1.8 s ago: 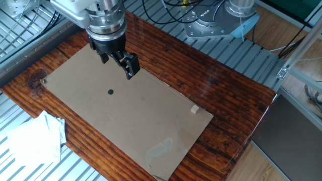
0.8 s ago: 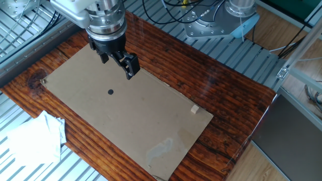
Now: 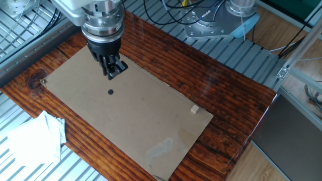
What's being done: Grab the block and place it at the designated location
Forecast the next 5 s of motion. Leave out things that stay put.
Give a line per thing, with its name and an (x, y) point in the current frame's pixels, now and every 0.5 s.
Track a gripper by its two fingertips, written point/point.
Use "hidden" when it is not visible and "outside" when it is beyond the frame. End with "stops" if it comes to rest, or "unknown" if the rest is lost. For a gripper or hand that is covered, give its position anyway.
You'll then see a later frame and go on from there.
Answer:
gripper: (109, 75)/(109, 75) (109, 75)/(109, 75) (121, 76)/(121, 76) (120, 74)/(120, 74) (119, 77)/(118, 76) (118, 78)/(118, 78) (120, 81)/(120, 81) (122, 78)/(122, 77) (142, 76)/(142, 76) (164, 77)/(164, 77) (177, 77)/(177, 77)

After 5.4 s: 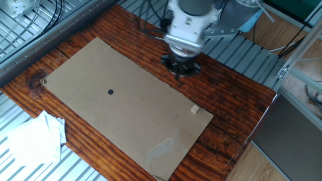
gripper: (179, 77)/(176, 76) (211, 89)/(196, 83) (211, 95)/(199, 89) (208, 97)/(197, 90) (210, 94)/(198, 87) (212, 93)/(199, 87) (210, 101)/(197, 95) (203, 111)/(190, 104) (200, 112)/(189, 105) (202, 111)/(192, 104) (202, 111)/(193, 105)

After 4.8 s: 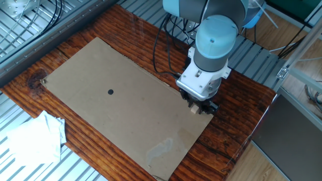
small wooden block: (195, 109) (195, 109) (195, 108) (188, 106) (173, 103) (165, 103) (156, 105) (143, 102) (117, 92) (110, 89) (109, 89)
gripper: (202, 111)/(192, 104) (201, 111)/(194, 106) (198, 108)/(197, 108) (196, 105)/(196, 105) (177, 102)/(177, 102) (166, 102)/(166, 102) (166, 103)/(165, 103) (141, 105)/(141, 105) (118, 95)/(118, 95) (111, 90)/(111, 90) (111, 89)/(111, 89)

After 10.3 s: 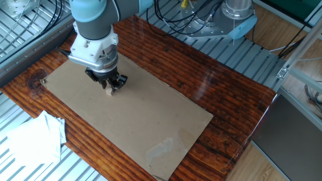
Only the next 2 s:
gripper: (115, 90)/(106, 87) (117, 87)/(107, 84) (115, 84)/(109, 82) (113, 86)/(113, 86) (120, 90)/(120, 90)

